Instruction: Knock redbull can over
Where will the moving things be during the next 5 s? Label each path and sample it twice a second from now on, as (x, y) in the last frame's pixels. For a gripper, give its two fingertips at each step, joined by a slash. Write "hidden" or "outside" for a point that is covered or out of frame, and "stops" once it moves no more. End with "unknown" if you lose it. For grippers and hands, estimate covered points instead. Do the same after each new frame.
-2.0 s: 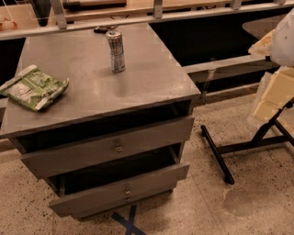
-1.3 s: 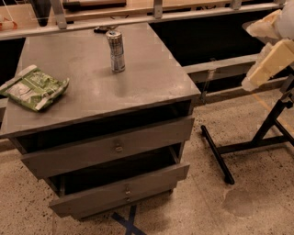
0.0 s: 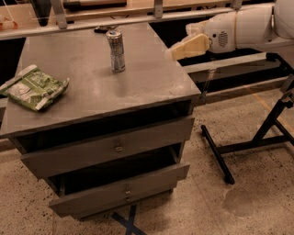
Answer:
robot gripper with yellow fingers: (167, 55)/(187, 28) (161, 51)/(183, 22) (155, 48)/(180, 17) (149, 47)/(175, 15) (144, 51)/(168, 20) (139, 54)/(162, 24) (134, 55)/(159, 26) (127, 57)/(153, 28) (119, 59)/(143, 31) (113, 62)/(134, 34) (107, 62)/(126, 36)

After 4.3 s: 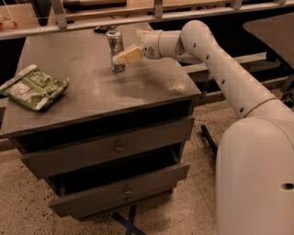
silver and blue Red Bull can: (117, 51) (117, 51) (117, 51) (120, 48) (130, 40) (131, 30) (128, 30) (127, 33) (125, 36) (123, 45) (123, 51)
robot gripper with yellow fingers: (114, 60)/(137, 33) (109, 63)/(128, 35) (103, 62)/(120, 37) (108, 53)/(119, 36) (118, 44)/(126, 25) (119, 37)/(126, 18) (118, 42)/(121, 21) (118, 46)/(119, 25) (118, 50)/(118, 29) (116, 59)/(116, 38) (116, 64)/(116, 43)

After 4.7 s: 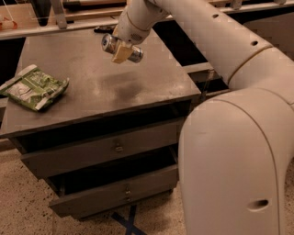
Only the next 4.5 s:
silver and blue Red Bull can: (123, 48) (124, 52) (125, 56) (125, 59) (125, 60) (124, 63) (124, 70) (123, 74) stops
robot gripper with yellow fingers: (115, 61)/(115, 40) (116, 65)/(116, 44) (118, 69)/(118, 48) (119, 72)/(119, 51) (118, 74)/(118, 52) (119, 77)/(118, 51) (120, 83)/(117, 45) (121, 87)/(117, 41) (120, 87)/(117, 40) (126, 77)/(127, 31)

